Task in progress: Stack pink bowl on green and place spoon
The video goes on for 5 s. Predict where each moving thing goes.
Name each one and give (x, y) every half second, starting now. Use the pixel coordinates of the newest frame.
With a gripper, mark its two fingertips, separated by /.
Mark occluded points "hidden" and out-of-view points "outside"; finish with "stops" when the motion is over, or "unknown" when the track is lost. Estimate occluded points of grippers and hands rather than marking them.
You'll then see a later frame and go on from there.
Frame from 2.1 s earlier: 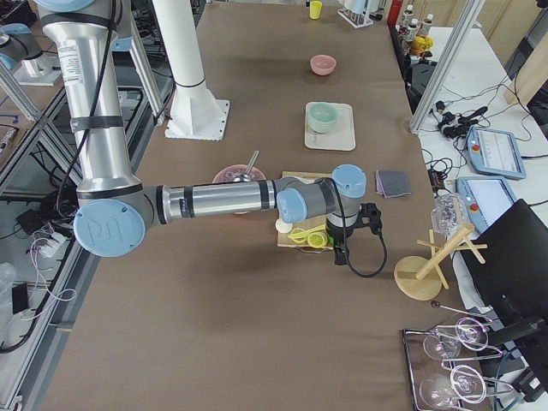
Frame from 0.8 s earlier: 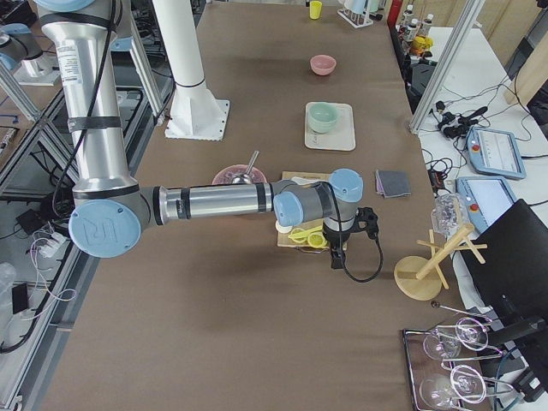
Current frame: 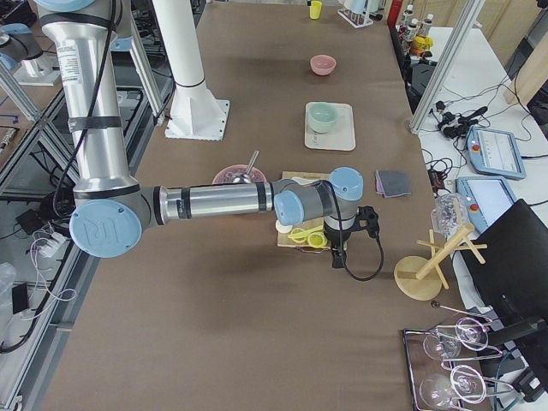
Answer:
small pink bowl: (323, 65) (323, 65) (323, 65) (323, 65) (323, 65) (323, 65) (321, 65) (320, 66) (323, 67) (333, 69) (342, 72)
robot's left gripper: outside/(304, 5) outside/(304, 5) outside/(305, 5) (312, 8)/(310, 14) (315, 21)/(314, 26) (313, 45)/(313, 52) (313, 52)/(313, 59) (313, 55)/(313, 60) (316, 59)/(316, 59) (327, 62)/(327, 62) (335, 68)/(335, 69)
robot's right gripper: (330, 241)/(336, 266) (331, 240)/(337, 265) (331, 241)/(338, 267) (330, 232)/(338, 256) (331, 212)/(337, 235) (330, 184)/(334, 205) (328, 166)/(331, 187) (324, 163)/(327, 184) (325, 156)/(328, 176) (319, 167)/(322, 186) (309, 176)/(311, 194)

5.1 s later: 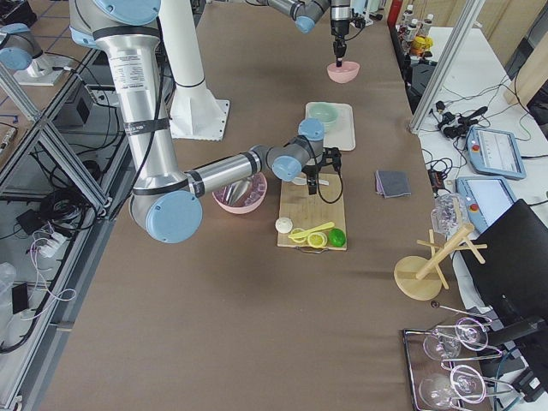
small pink bowl: (343, 72) (338, 84) (332, 96) (327, 108) (326, 109) hidden hidden (326, 109) (326, 109) hidden hidden
white spoon: (308, 181) (308, 181) (308, 181) (308, 181) (310, 177) (315, 152) (319, 134) hidden (313, 111) hidden hidden
robot's left gripper: (335, 70)/(335, 70) (332, 82)/(333, 82) (323, 95)/(323, 95) (322, 97)/(323, 99) (325, 86)/(329, 91) (327, 63)/(332, 68) (325, 39)/(328, 43) (325, 33)/(328, 37) (324, 33)/(327, 37) (324, 34)/(326, 38) (321, 24)/(321, 30)
robot's right gripper: (308, 176)/(311, 194) (306, 174)/(308, 190) (307, 174)/(309, 188) (309, 175)/(311, 187) (311, 178)/(311, 180) (316, 165)/(316, 166) (325, 121)/(325, 122) (324, 103)/(324, 104) (332, 95)/(327, 108) (344, 109)/(338, 127) (350, 172)/(351, 194)

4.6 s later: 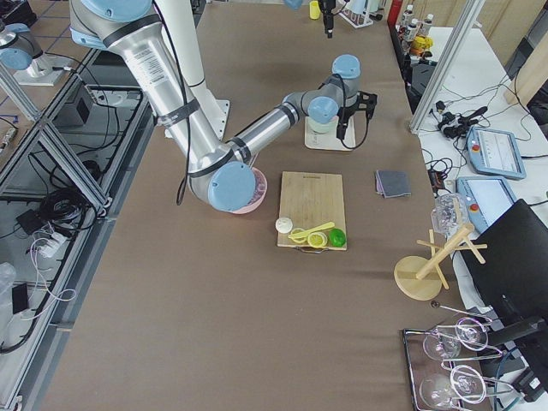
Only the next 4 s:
robot's left gripper: (323, 33)/(325, 38) (319, 18)/(318, 24) (307, 3)/(303, 11) outside/(300, 6) (302, 0)/(302, 6) outside/(301, 2) stops
robot's right gripper: (346, 121)/(342, 140) (350, 192)/(354, 216) (341, 245)/(349, 272) (330, 256)/(339, 284) (334, 251)/(343, 278) (340, 250)/(347, 278) (343, 250)/(349, 277) (343, 243)/(349, 270) (341, 244)/(347, 270)

